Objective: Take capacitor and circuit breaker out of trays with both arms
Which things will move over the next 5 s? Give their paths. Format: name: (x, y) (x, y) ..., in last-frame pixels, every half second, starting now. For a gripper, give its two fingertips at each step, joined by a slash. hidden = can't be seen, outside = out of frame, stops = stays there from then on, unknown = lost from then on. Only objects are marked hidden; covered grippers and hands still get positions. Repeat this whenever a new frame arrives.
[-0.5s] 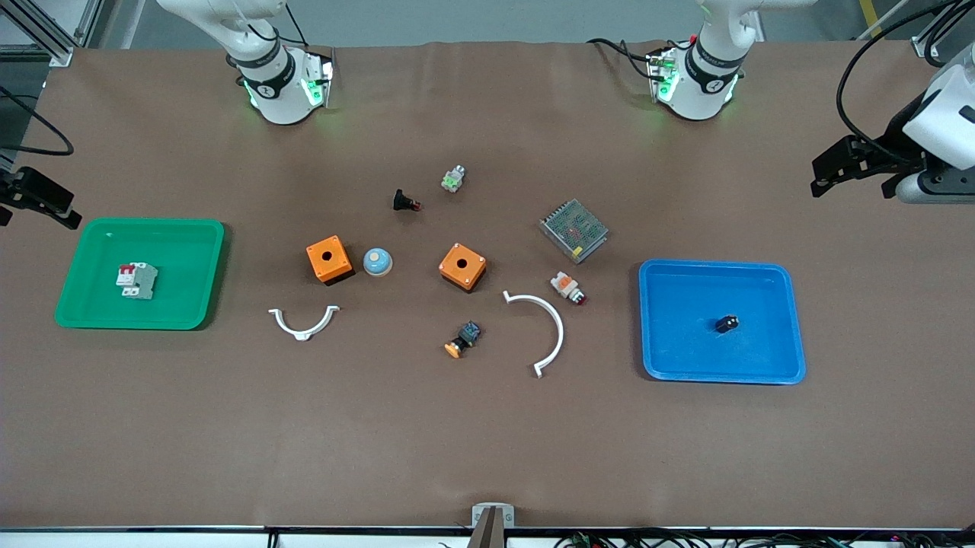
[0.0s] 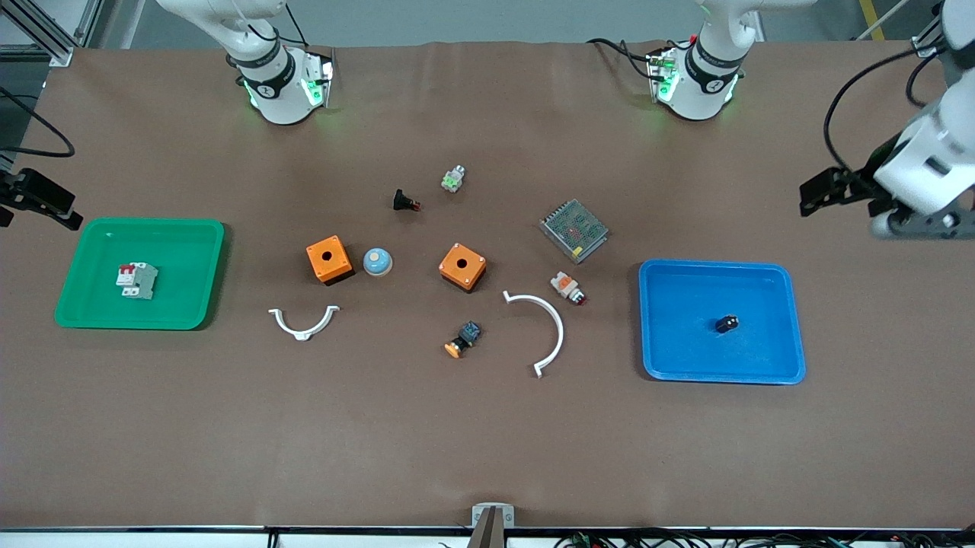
small black capacitor: (727, 324) (727, 324) (727, 324) (727, 324) (727, 324) (727, 322) (695, 304) (613, 275) (530, 244) hidden hidden
robot's left gripper: (803, 212)/(865, 212) (747, 282)/(797, 283) (722, 308)/(762, 308) (713, 319)/(739, 319) (716, 325)/(737, 324) (722, 327)/(737, 326) (702, 308)/(718, 308) (605, 278)/(621, 276) (530, 248)/(544, 244) (506, 253)/(519, 247) (502, 259)/(524, 249)
robot's right gripper: (14, 222)/(78, 225) (13, 222)/(78, 225) (14, 224)/(78, 227) (39, 242)/(99, 246) (33, 261)/(85, 264) (37, 272)/(84, 271) (71, 272)/(113, 272) (91, 270)/(130, 271) (113, 276)/(150, 277) (129, 276)/(150, 277) (131, 269)/(146, 269)

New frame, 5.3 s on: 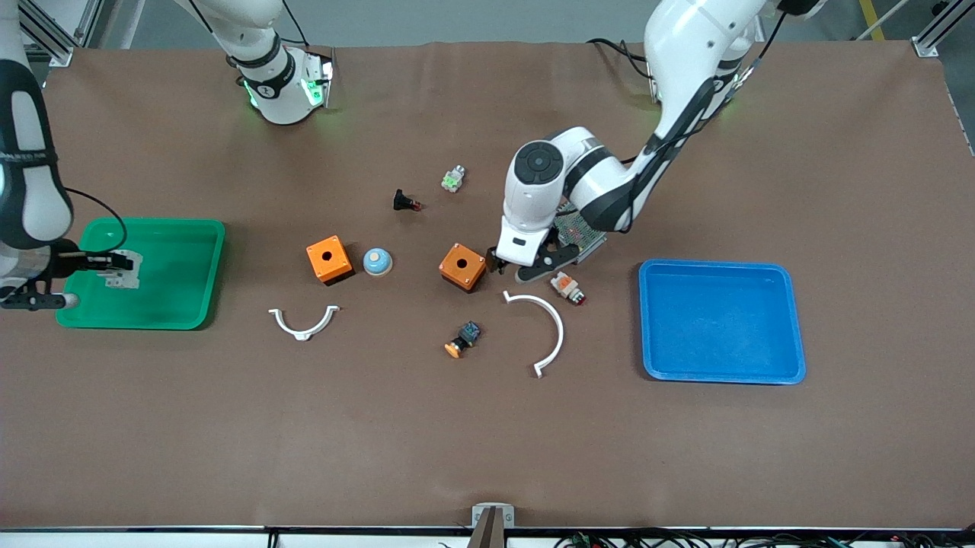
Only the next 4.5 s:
white and red circuit breaker: (122, 269) (189, 277) (256, 284) (319, 301) (341, 307) (352, 309) stops
robot's left gripper: (501, 271)/(536, 254) (588, 283)/(638, 268) (684, 261)/(746, 257) (785, 222)/(851, 222) (810, 199)/(876, 197) (801, 196)/(866, 196) (790, 197)/(855, 198) (786, 202)/(852, 204) (777, 197)/(843, 200) (776, 196)/(842, 199)
robot's right gripper: (112, 265)/(128, 264) (129, 264)/(149, 265) (246, 277)/(265, 280) (320, 294)/(338, 296) (344, 305)/(361, 306) (349, 305)/(365, 307) (318, 282)/(361, 286) (215, 215)/(264, 220) (121, 209)/(171, 213) (77, 207)/(132, 211)

